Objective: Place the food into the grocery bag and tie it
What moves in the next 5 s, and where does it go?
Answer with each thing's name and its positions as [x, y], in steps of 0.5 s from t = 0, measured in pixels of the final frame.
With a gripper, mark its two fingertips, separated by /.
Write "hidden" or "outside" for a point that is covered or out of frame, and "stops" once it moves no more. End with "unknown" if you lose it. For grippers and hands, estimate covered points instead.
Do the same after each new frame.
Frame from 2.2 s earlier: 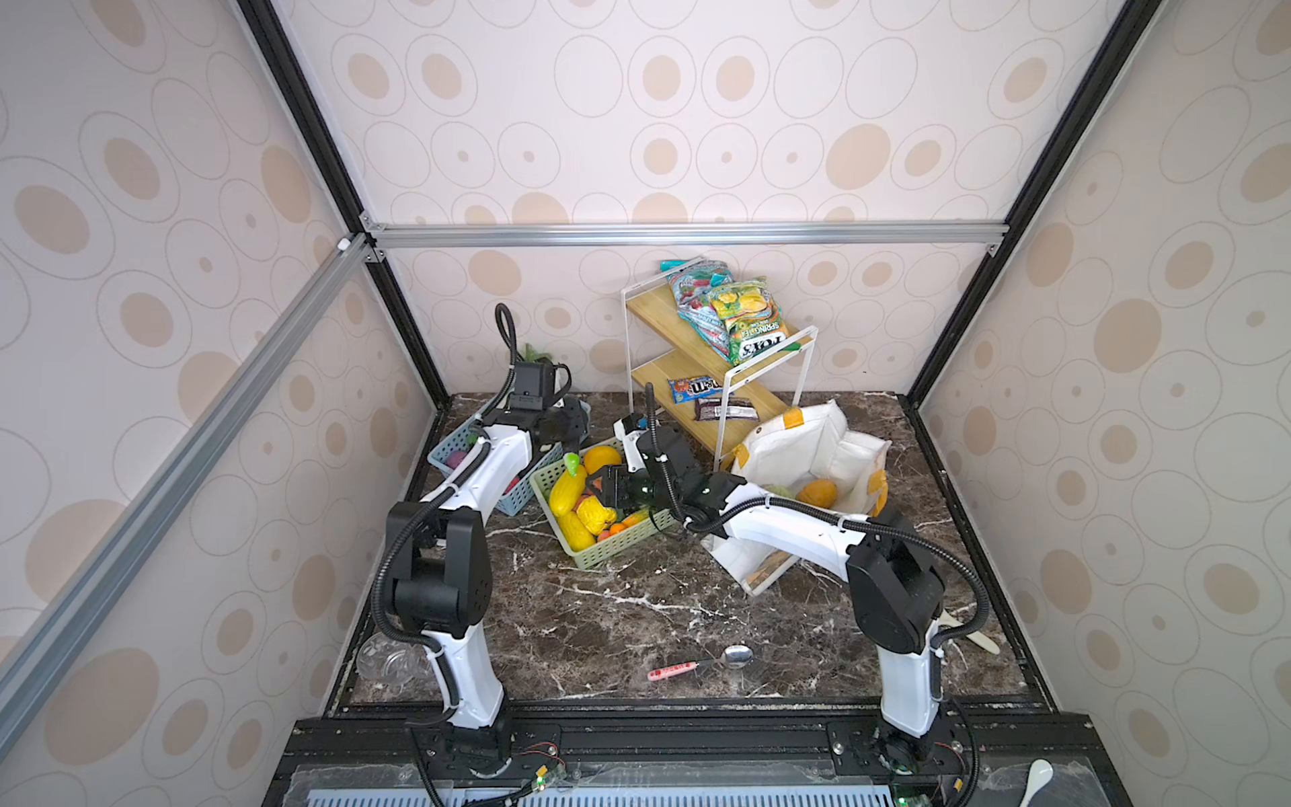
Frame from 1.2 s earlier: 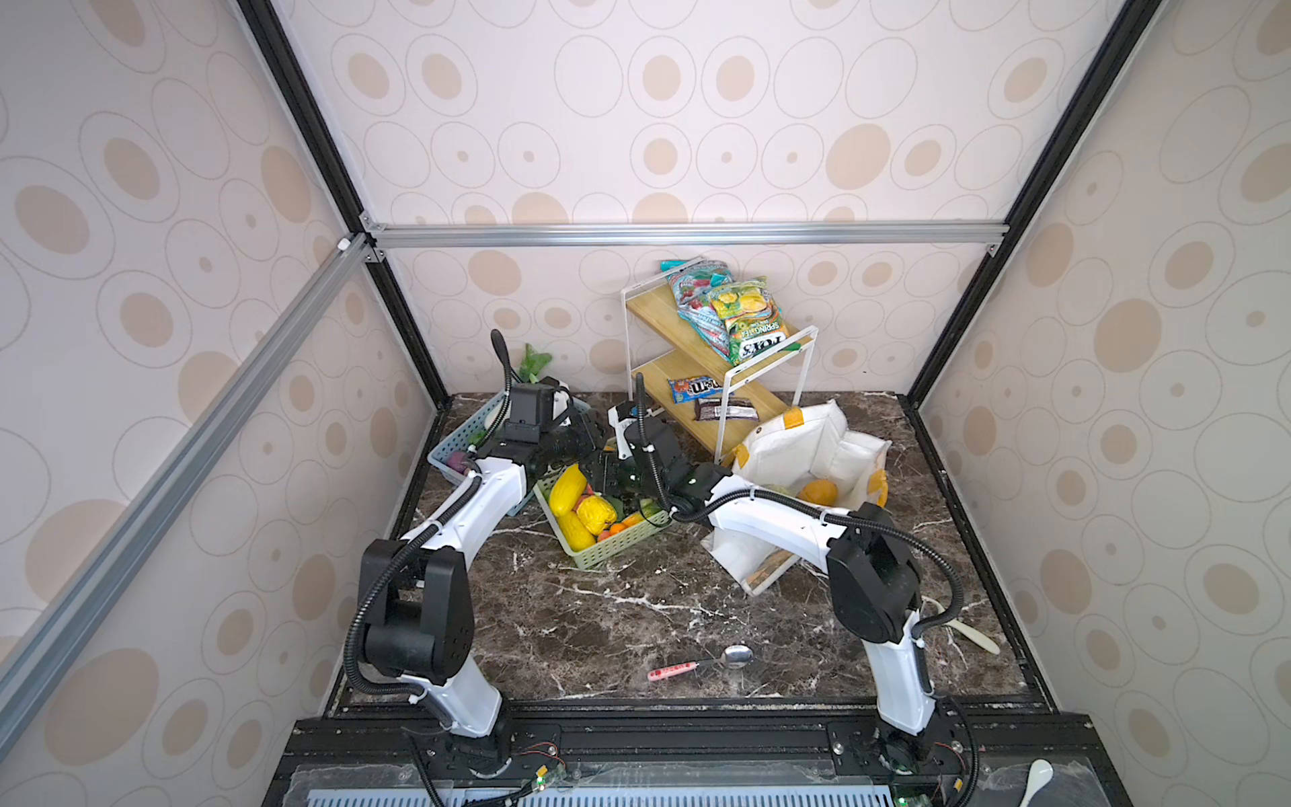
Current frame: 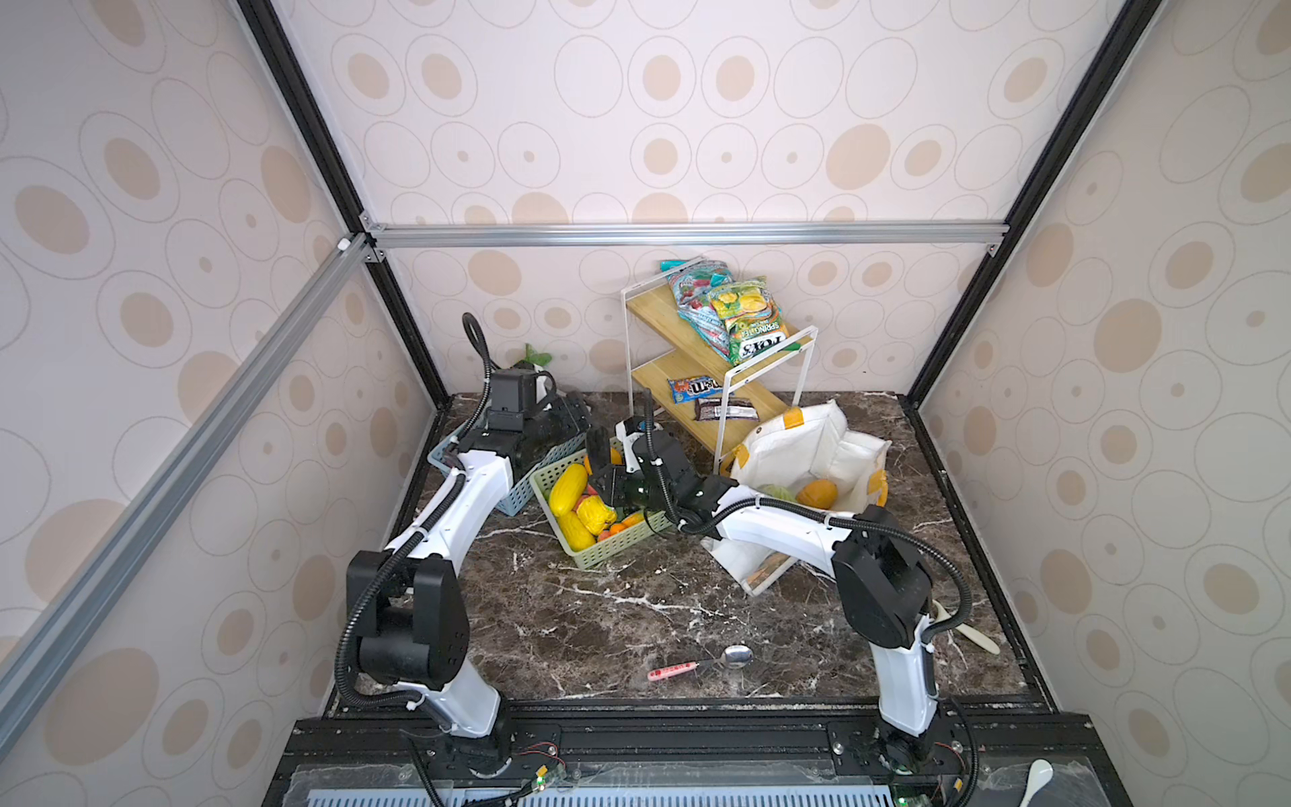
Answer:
dark eggplant: [599, 456] [625, 451] [685, 442] [729, 443] [750, 452] [779, 457] [796, 469] [801, 482] [803, 490] [803, 490] hidden
left gripper: [569, 434]/[585, 412] [550, 435]/[567, 410] [551, 438]/[567, 414] [551, 438]/[567, 414] [551, 438]/[567, 414] [551, 438]/[567, 414] [551, 438]/[567, 414] [551, 438]/[567, 414] [550, 437]/[566, 413] [541, 439]/[558, 416] [516, 451]/[539, 433]
right gripper: [601, 490]/[601, 472] [626, 487]/[627, 468] [682, 482]/[685, 464] [725, 483]/[729, 464] [748, 487]/[752, 468] [772, 486]/[777, 468] [785, 490]/[791, 472] [789, 496]/[795, 477] [792, 497]/[799, 476] [787, 490]/[797, 464] [779, 482]/[789, 456]

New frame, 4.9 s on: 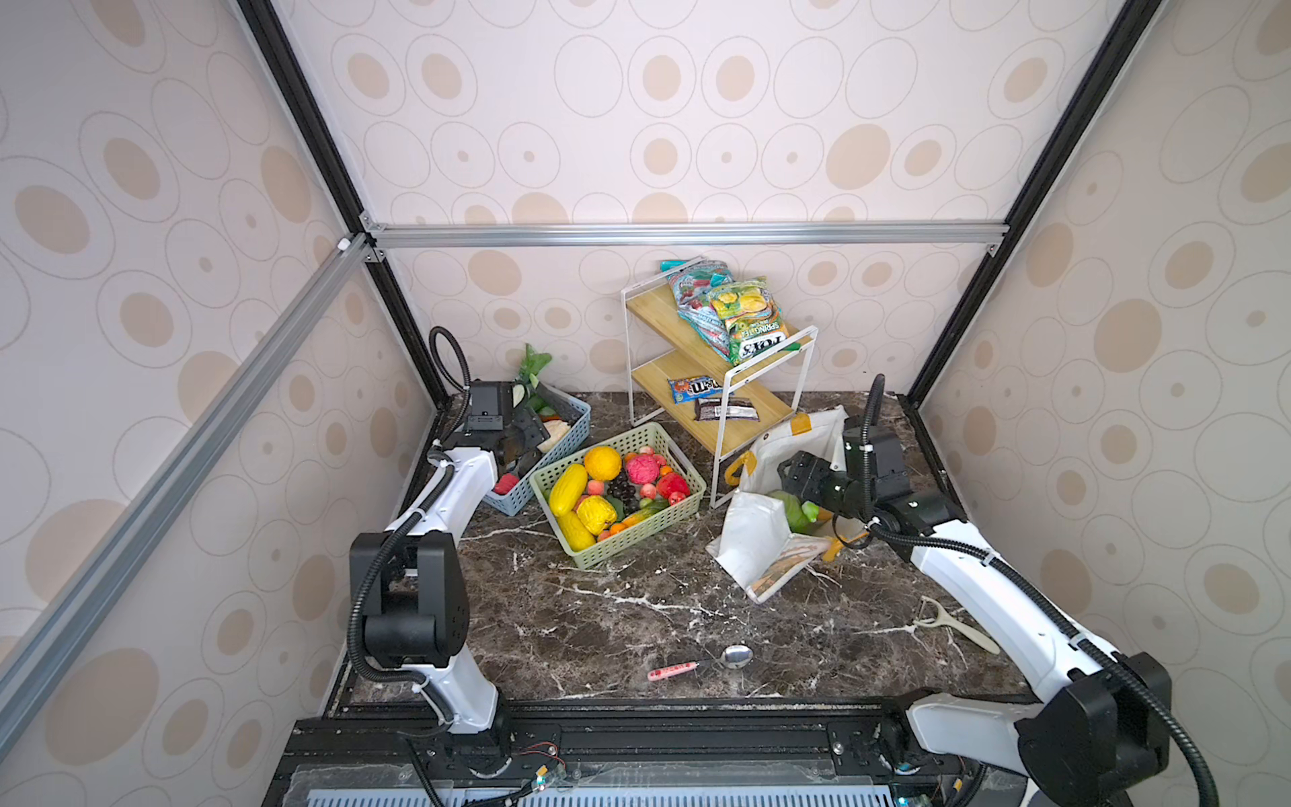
left gripper: [524, 450]/[547, 432] [486, 454]/[511, 438] [471, 456]/[499, 441] [462, 453]/[490, 441] [462, 456]/[490, 444] [462, 456]/[489, 444] [459, 456]/[485, 444] [457, 454]/[484, 442] [465, 445]/[491, 430] [489, 448]/[513, 430] [532, 460]/[552, 439]
right gripper: [781, 482]/[791, 456] [771, 483]/[781, 456] [761, 487]/[771, 459] [742, 481]/[752, 452] [744, 479]/[754, 451] [746, 474]/[756, 443] [744, 472]/[754, 442] [745, 474]/[755, 443] [750, 481]/[759, 451] stops

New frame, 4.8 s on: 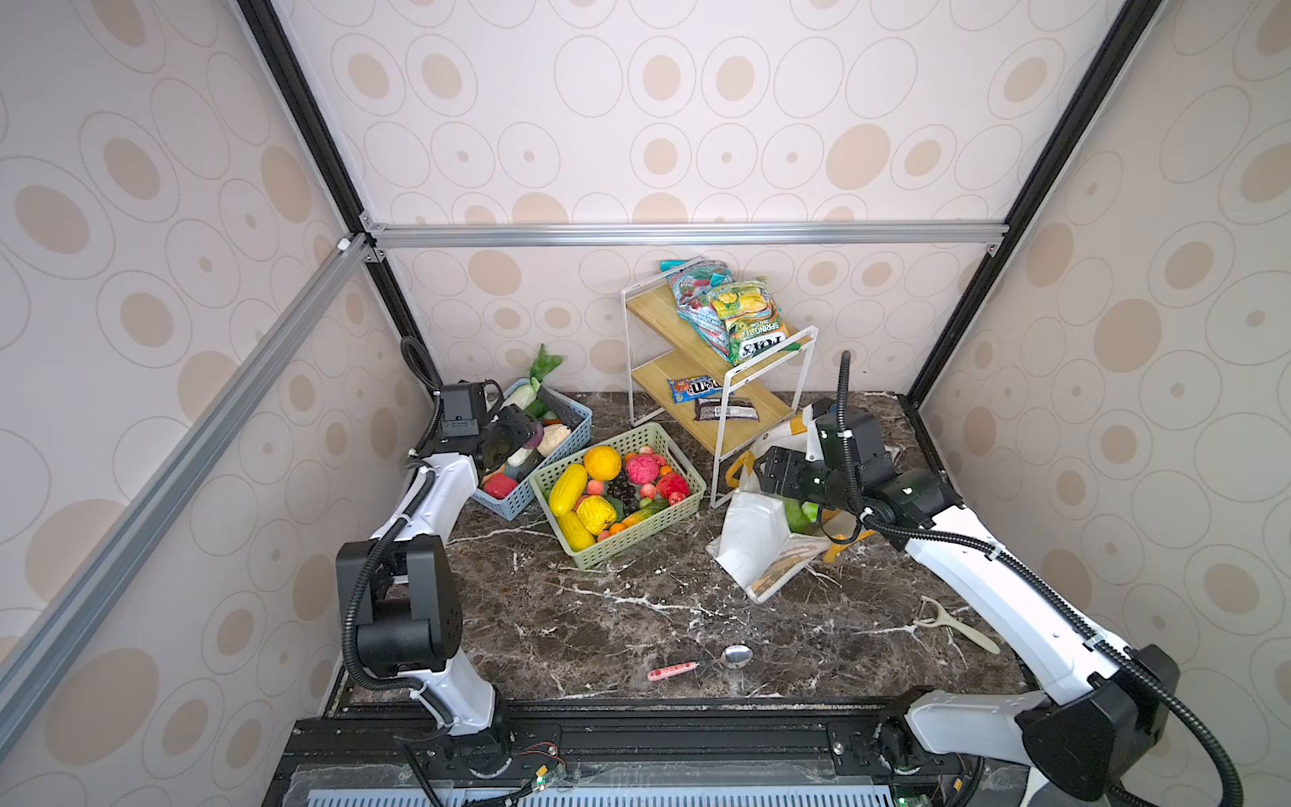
purple onion: [516, 452] [580, 462] [625, 461] [639, 457] [641, 457] [647, 484] [684, 577] [732, 607] stops
left gripper: [510, 454]/[533, 434] [565, 468]/[582, 447] [606, 472]/[617, 449] [621, 469]/[629, 447] [623, 468]/[631, 446] [623, 475]/[630, 443] [615, 482]/[623, 448] [609, 504]/[617, 478] stops
right gripper: [758, 484]/[767, 452] [758, 489]/[765, 458] [749, 491]/[754, 460] [692, 500]/[688, 471] [652, 493]/[647, 467] [645, 484]/[644, 459] [650, 484]/[650, 462] [666, 575]/[678, 555] [698, 609]/[716, 593] [710, 618]/[740, 605] [712, 618]/[745, 609]

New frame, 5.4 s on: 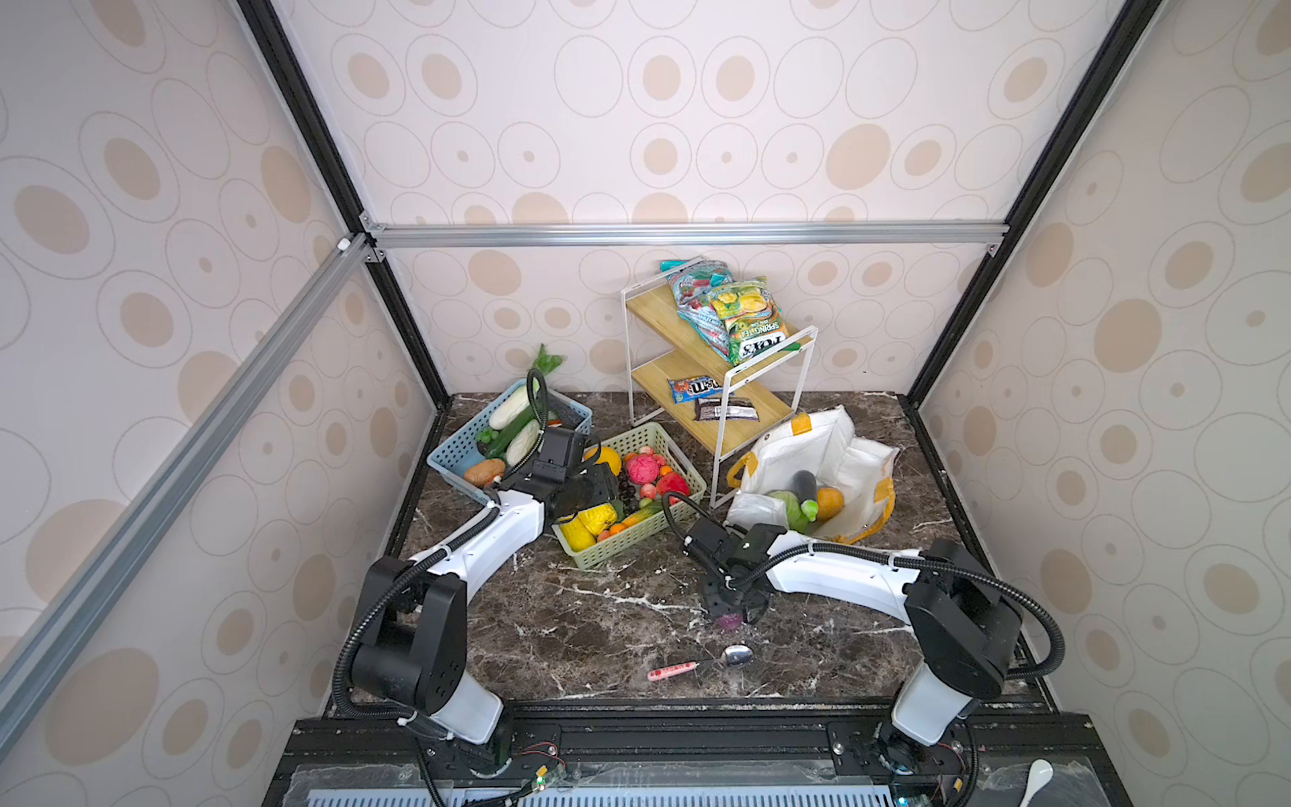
purple onion: [728, 613] [730, 613] [722, 589] hidden [822, 509] [823, 512] hidden hidden hidden hidden hidden
round yellow-orange fruit: [603, 462] [603, 462] [603, 462] [603, 462] [603, 462] [603, 462] hidden hidden [607, 466] [615, 460] [646, 462]
left gripper: [609, 500]/[615, 472] [609, 500]/[615, 472] [609, 500]/[615, 471] [609, 496]/[615, 468] [609, 492]/[613, 463] [610, 490]/[619, 464] [610, 485]/[630, 464] [607, 477]/[632, 462] [600, 473]/[629, 460] [603, 466]/[634, 455] [631, 468]/[663, 458]
right gripper: [712, 617]/[746, 611] [714, 617]/[746, 611] [728, 555]/[752, 541] [783, 490]/[794, 467] [806, 506]/[818, 482] [797, 497]/[808, 468] stops

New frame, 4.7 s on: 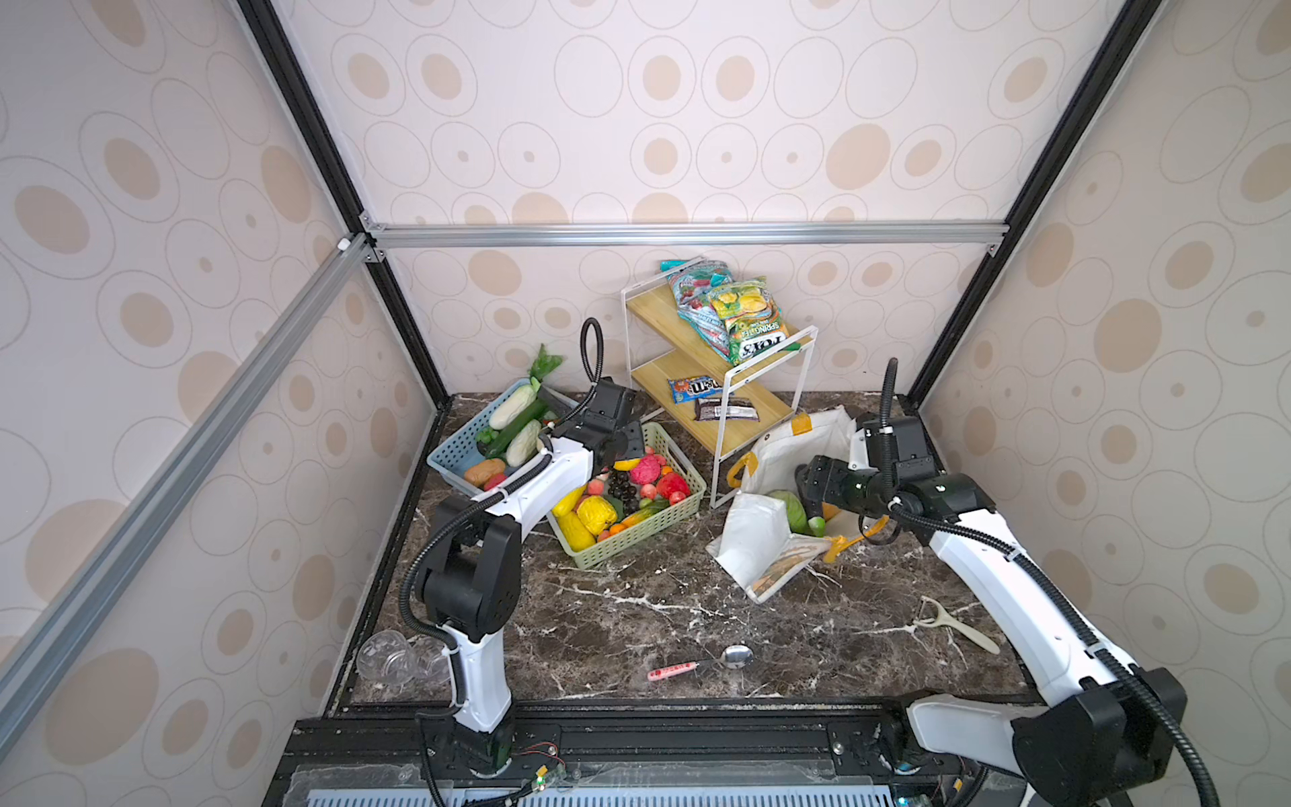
bunch of dark grapes: [623, 494] [623, 494] [623, 494] [623, 494] [623, 494] [623, 494] [629, 490] [628, 485] [621, 477] [618, 462] [626, 446]
round yellow-orange fruit: [623, 454] [666, 470] [670, 476] [642, 483] [643, 484] [649, 484] [658, 479] [657, 476] [650, 478] stops
left gripper: [609, 460]/[641, 450] [650, 474]/[682, 464] [654, 480]/[688, 470] [640, 464]/[672, 454] [616, 467]/[647, 455] [610, 475]/[639, 463] [613, 479]/[640, 467] [614, 477]/[636, 467] [609, 466]/[627, 458] [608, 454]/[626, 446] [613, 438]/[631, 427]

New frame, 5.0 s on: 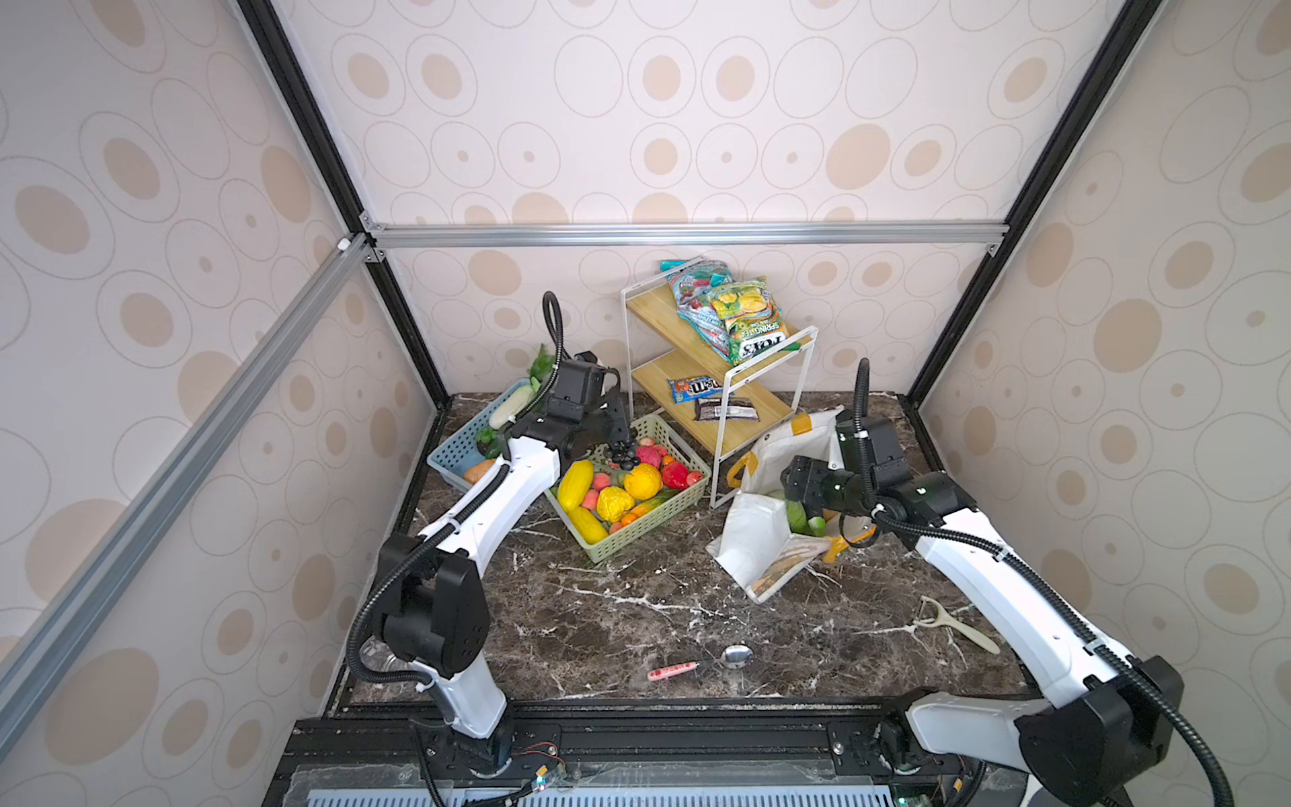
bunch of dark grapes: [623, 446] [658, 449] [673, 451] [675, 452] [677, 457] [696, 470] [775, 460] [809, 479] [788, 499] stops
left gripper: [611, 438]/[629, 428] [643, 438]/[654, 422] [659, 439]/[667, 421] [662, 440]/[670, 422] [665, 444]/[675, 420] [656, 447]/[668, 418] [649, 446]/[661, 418] [665, 461]/[673, 431] [684, 498]/[689, 468] [708, 516]/[715, 486] [718, 533]/[726, 500]
right gripper: [783, 490]/[793, 460] [767, 495]/[761, 466] [712, 496]/[705, 468] [675, 487]/[675, 461] [671, 479]/[674, 459] [689, 482]/[692, 465] [771, 468]/[777, 452] [807, 479]/[815, 461] [794, 493]/[804, 466] [848, 498]/[860, 469] [851, 527]/[863, 498]

